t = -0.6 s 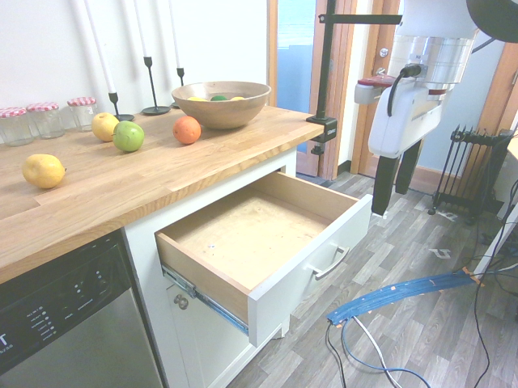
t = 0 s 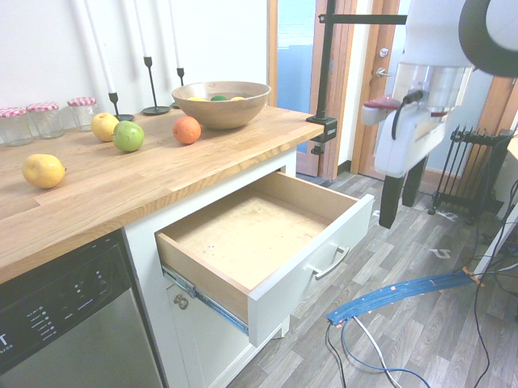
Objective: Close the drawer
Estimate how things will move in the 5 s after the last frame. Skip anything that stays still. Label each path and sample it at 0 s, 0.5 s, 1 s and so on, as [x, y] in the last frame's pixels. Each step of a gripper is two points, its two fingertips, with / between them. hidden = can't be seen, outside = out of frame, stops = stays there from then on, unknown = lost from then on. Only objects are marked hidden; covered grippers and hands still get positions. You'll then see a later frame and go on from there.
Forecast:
wooden drawer with white front: [264, 247] [264, 247] [264, 247] [264, 247] [264, 247] [264, 247] [264, 247] [264, 247] [264, 247] [259, 246] [250, 243]
gripper: [404, 198]/[386, 217] [408, 238]/[393, 258] [406, 278]/[394, 301] [377, 280]/[365, 303] [375, 276]/[364, 298] [375, 279]/[364, 298] [372, 283]/[367, 292] [362, 281]/[362, 281] [354, 284]/[354, 284] [335, 277]/[335, 277] [314, 268]/[314, 268]

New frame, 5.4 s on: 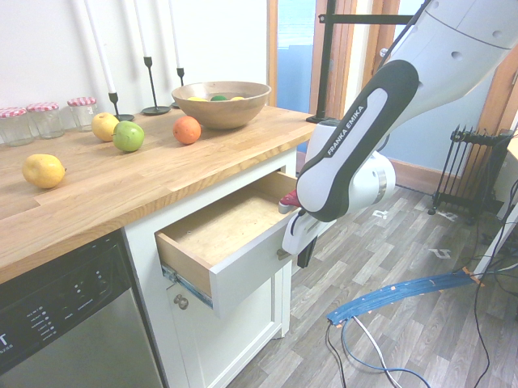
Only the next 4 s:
wooden drawer with white front: [244, 240] [238, 238] [232, 236] [227, 234] [224, 232] [221, 230] stops
gripper: [303, 261]/[303, 261] [291, 259]/[291, 259] [279, 257]/[279, 257] [267, 250]/[267, 250] [265, 242]/[265, 242] [258, 239]/[258, 239] [253, 237]/[253, 237] [252, 240]/[252, 240] [263, 242]/[263, 242]

